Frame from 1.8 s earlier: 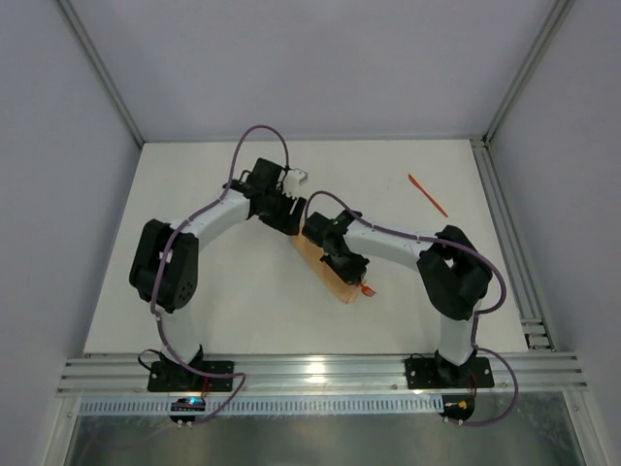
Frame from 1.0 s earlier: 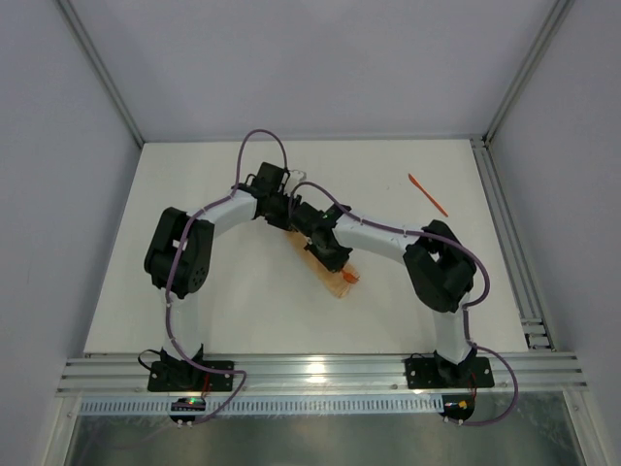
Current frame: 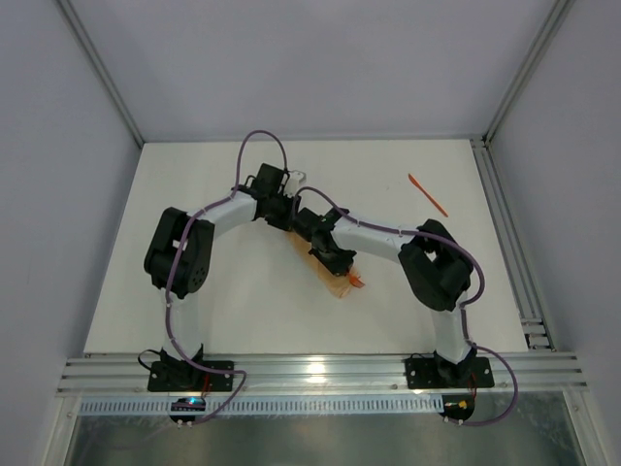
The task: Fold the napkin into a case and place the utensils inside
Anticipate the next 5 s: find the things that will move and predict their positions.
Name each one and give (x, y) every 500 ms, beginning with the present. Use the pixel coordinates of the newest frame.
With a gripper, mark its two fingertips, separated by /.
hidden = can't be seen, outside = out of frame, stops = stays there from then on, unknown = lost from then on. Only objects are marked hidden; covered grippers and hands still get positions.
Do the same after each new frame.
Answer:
orange plastic fork: (343, 268) (335, 262) (329, 256) (329, 257) (329, 257) (329, 257) (329, 257) (329, 257) (329, 257) hidden hidden
orange plastic knife: (428, 195) (428, 195) (428, 195) (428, 195) (428, 195) (428, 195) (428, 195) (427, 197) (333, 164) (249, 204) (241, 209)
robot's left gripper: (290, 227)/(296, 229) (291, 228)/(295, 229) (290, 226)/(294, 228) (290, 222)/(296, 225) (285, 219)/(297, 224) (276, 210)/(291, 219) (271, 206)/(287, 217) (263, 201)/(280, 213) (243, 214)/(263, 238) (223, 235)/(246, 266) (232, 229)/(246, 243)
robot's right gripper: (346, 272)/(347, 272) (335, 264)/(336, 263) (332, 261)/(337, 256) (329, 247)/(345, 235) (424, 191)/(445, 189) (431, 204)/(452, 202) (427, 200)/(440, 199) (429, 206)/(429, 206) (329, 173)/(329, 173) (244, 218)/(244, 218) (240, 218)/(240, 218)

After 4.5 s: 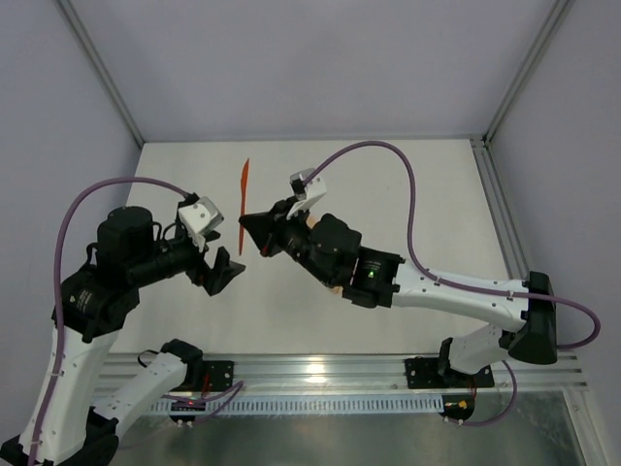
orange plastic knife: (243, 207) (241, 209) (244, 202) (225, 283) (221, 301) (220, 308) (221, 307) (221, 306) (269, 288) (342, 281) (341, 280)
robot's left gripper: (222, 235)/(245, 265) (234, 229)/(245, 241) (235, 231)/(236, 231) (205, 269)/(205, 270) (209, 279)/(208, 279) (209, 281)/(209, 281) (208, 281)/(207, 281) (205, 282)/(204, 283) (197, 262)/(196, 291) (237, 231)/(243, 239) (266, 224)/(276, 227)
robot's right gripper: (243, 216)/(243, 216) (240, 219)/(240, 219) (259, 224)/(275, 218) (281, 214)/(302, 196) (221, 309)/(234, 290) (220, 294)/(234, 278) (213, 313)/(225, 298) (219, 307)/(219, 307) (269, 287)/(269, 287) (346, 276)/(346, 276) (335, 276)/(335, 276)

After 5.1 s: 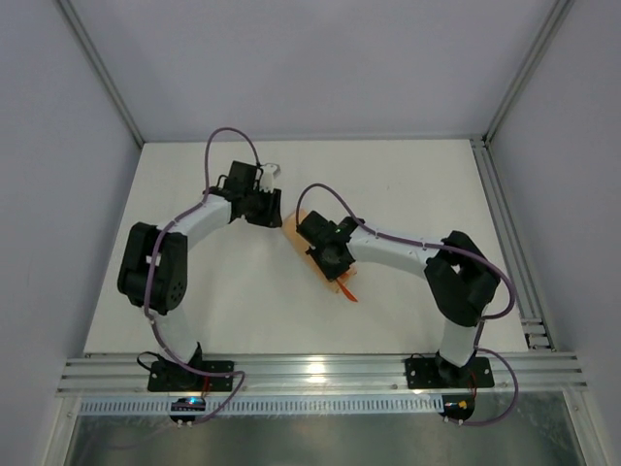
peach folded napkin: (319, 250) (319, 250) (319, 250) (319, 251) (318, 251) (318, 252) (317, 252) (316, 252) (316, 252) (316, 252) (306, 248)
orange plastic knife: (339, 280) (344, 283) (338, 278) (329, 269) (323, 262) (320, 258) (318, 257) (316, 257) (316, 257) (316, 257) (307, 253)
robot's left gripper: (271, 222)/(282, 224) (277, 226)/(286, 227) (280, 228)/(288, 230) (281, 228)/(287, 230) (282, 228)/(287, 230) (282, 228)/(288, 230) (282, 228)/(288, 230) (282, 228)/(287, 229) (282, 198)/(294, 204) (288, 219)/(295, 223) (288, 222)/(288, 222)
robot's right gripper: (334, 276)/(335, 276) (340, 280)/(341, 280) (332, 273)/(332, 273) (324, 265)/(324, 265) (318, 260)/(318, 260) (316, 255)/(316, 254) (312, 256)/(321, 250) (310, 243)/(323, 235) (348, 270)/(363, 267) (349, 268)/(363, 265) (352, 261)/(366, 258)

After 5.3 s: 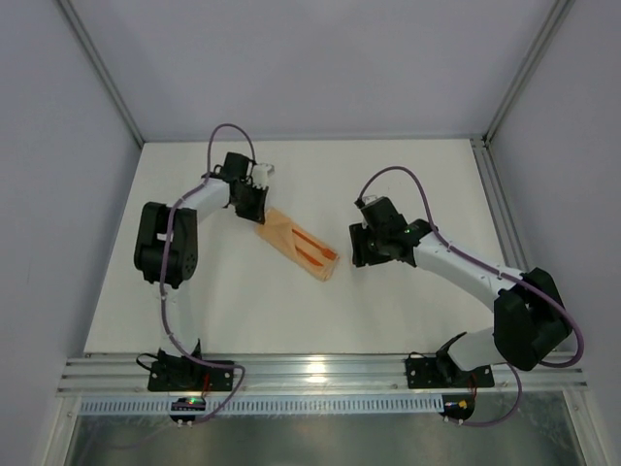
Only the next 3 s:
peach folded napkin: (297, 244) (239, 239) (204, 237) stops
orange plastic fork: (314, 243) (254, 235) (217, 230) stops
orange plastic knife: (300, 249) (243, 245) (209, 242) stops
robot's left gripper: (263, 223)/(263, 223) (189, 225)/(189, 225) (163, 231)/(164, 231) (150, 226)/(158, 225) (152, 236)/(161, 235) stops
robot's right gripper: (354, 261)/(369, 259) (354, 260)/(367, 257) (277, 209)/(279, 209) (264, 227)/(264, 227) (255, 233)/(255, 233) stops

